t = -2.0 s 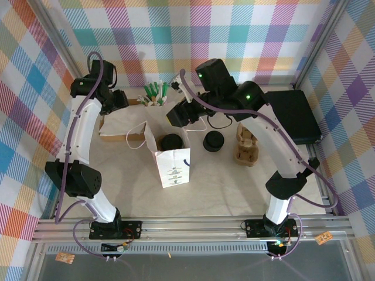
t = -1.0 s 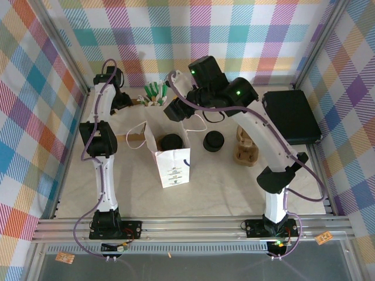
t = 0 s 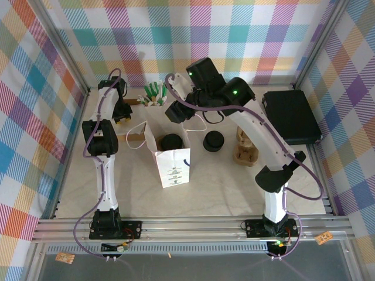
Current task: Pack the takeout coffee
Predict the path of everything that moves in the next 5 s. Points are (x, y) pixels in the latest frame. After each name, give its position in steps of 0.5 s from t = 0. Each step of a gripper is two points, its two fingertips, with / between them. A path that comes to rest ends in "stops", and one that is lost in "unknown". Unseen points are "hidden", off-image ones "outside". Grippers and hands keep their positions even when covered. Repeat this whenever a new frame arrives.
white paper napkin: (124, 120) (124, 120) (124, 120) (124, 120) (129, 114) (141, 98) (151, 83) (162, 82) (178, 80) (185, 84) (180, 84)
robot's left gripper: (120, 123)/(125, 121) (118, 124)/(127, 121) (121, 128)/(124, 127) (122, 124)/(122, 124) (119, 118)/(119, 118) (112, 89)/(112, 89) (142, 82)/(142, 82) (155, 84)/(155, 84) (176, 87)/(176, 87) (177, 89)/(177, 89) (175, 91)/(175, 91)
robot's right gripper: (168, 114)/(176, 104) (168, 114)/(177, 104) (168, 114)/(177, 105) (168, 114)/(177, 104) (168, 114)/(177, 104) (168, 100)/(178, 93) (157, 91)/(168, 87) (164, 94)/(172, 84) (184, 94)/(185, 77) (188, 90)/(186, 77) (182, 94)/(172, 83)

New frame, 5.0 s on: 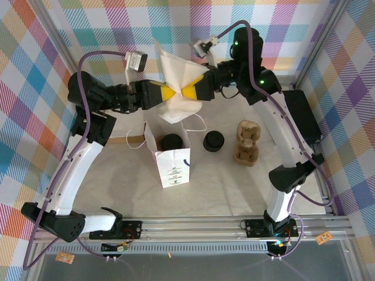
white paper napkin: (180, 84) (178, 86) (175, 88) (166, 112) (163, 125) (161, 129) (157, 137) (155, 141) (154, 142) (155, 140) (159, 139)
robot's left gripper: (175, 91)/(175, 91) (173, 94)/(173, 94) (161, 94)/(158, 95) (118, 95)/(133, 99) (99, 102)/(121, 99) (101, 103)/(123, 101) stops
robot's right gripper: (182, 94)/(173, 83) (177, 96)/(170, 92) (173, 94)/(173, 94) (169, 116)/(170, 115) (168, 125)/(168, 124) (168, 133)/(168, 130) (168, 141)/(168, 137) (168, 146)/(167, 138) (168, 151)/(168, 137) (167, 142)/(168, 127) (167, 142)/(168, 136)

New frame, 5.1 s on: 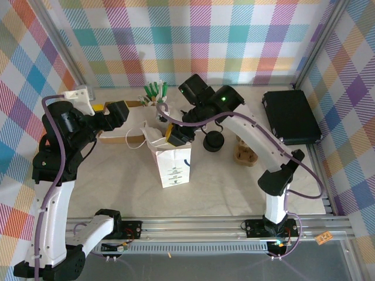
white paper napkin: (160, 139) (160, 141) (160, 143) (161, 145) stops
robot's left gripper: (103, 106)/(124, 102) (102, 109)/(124, 105) (106, 117)/(126, 110) (104, 119)/(124, 111) (106, 118)/(125, 110) (109, 119)/(125, 113) (115, 120)/(125, 117) (117, 126)/(126, 123) (122, 126)/(123, 126) (118, 131)/(127, 128) (121, 133)/(124, 132)
robot's right gripper: (167, 143)/(168, 138) (167, 146)/(167, 146) (166, 148)/(166, 148) (165, 147)/(165, 145) (167, 131)/(169, 123) (173, 129)/(176, 116) (173, 125)/(177, 112) (174, 125)/(178, 110) (174, 125)/(178, 111) (175, 126)/(179, 112) (177, 130)/(182, 116)

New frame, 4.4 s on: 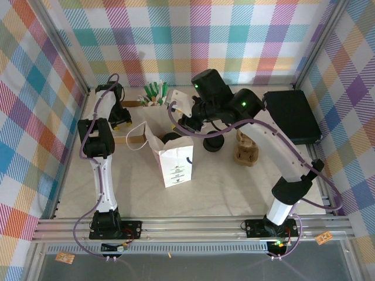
white paper napkin: (124, 122) (124, 123) (124, 125) (121, 122) (129, 114) (143, 102) (158, 91) (169, 88) (177, 95) (180, 102) (179, 103)
robot's left gripper: (118, 129)/(126, 126) (120, 134)/(125, 132) (121, 130)/(122, 129) (119, 124)/(119, 124) (118, 120)/(118, 120) (107, 99)/(107, 99) (149, 78)/(149, 78) (163, 91)/(163, 91) (171, 102)/(171, 102) (174, 108)/(174, 108) (174, 110)/(173, 110)
robot's right gripper: (175, 126)/(179, 112) (177, 130)/(181, 116) (178, 130)/(182, 116) (178, 130)/(182, 116) (178, 130)/(182, 116) (172, 121)/(178, 103) (158, 114)/(166, 91) (174, 95)/(178, 81) (184, 94)/(174, 80) (180, 99)/(172, 93) (176, 99)/(176, 99)

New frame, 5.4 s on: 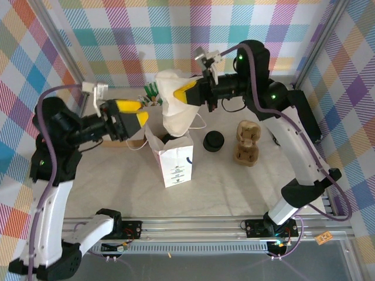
white paper napkin: (179, 102) (164, 122) (158, 132) (157, 136) (157, 139) (158, 140) (160, 141) (162, 144) (163, 140) (163, 137) (163, 136)
robot's left gripper: (139, 103)/(147, 112) (84, 112)/(111, 113) (84, 115)/(110, 113) (84, 116)/(111, 114) (85, 116)/(111, 114) (87, 117)/(113, 115) (89, 116)/(114, 114) (90, 115)/(116, 113) (86, 119)/(113, 115) (75, 131)/(103, 123) (76, 145)/(101, 136)
robot's right gripper: (175, 96)/(175, 95) (161, 121)/(161, 120) (160, 137)/(160, 133) (161, 147)/(162, 136) (161, 143)/(162, 135) (166, 150)/(166, 145) (164, 148)/(165, 136) (165, 142)/(165, 140) (166, 147)/(167, 135) (180, 132)/(187, 105) (250, 106)/(274, 103)

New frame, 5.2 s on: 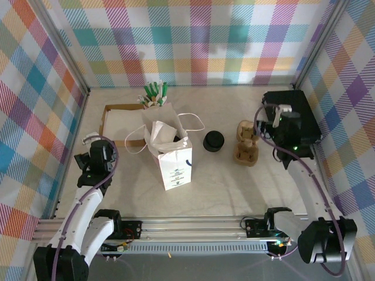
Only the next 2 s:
robot's left gripper: (82, 154)/(105, 145) (91, 159)/(112, 150) (106, 151)/(125, 144) (108, 146)/(127, 140) (114, 141)/(134, 137)
robot's right gripper: (259, 123)/(282, 124) (251, 145)/(271, 146) (253, 136)/(271, 136) (245, 138)/(262, 136) (249, 135)/(268, 135)

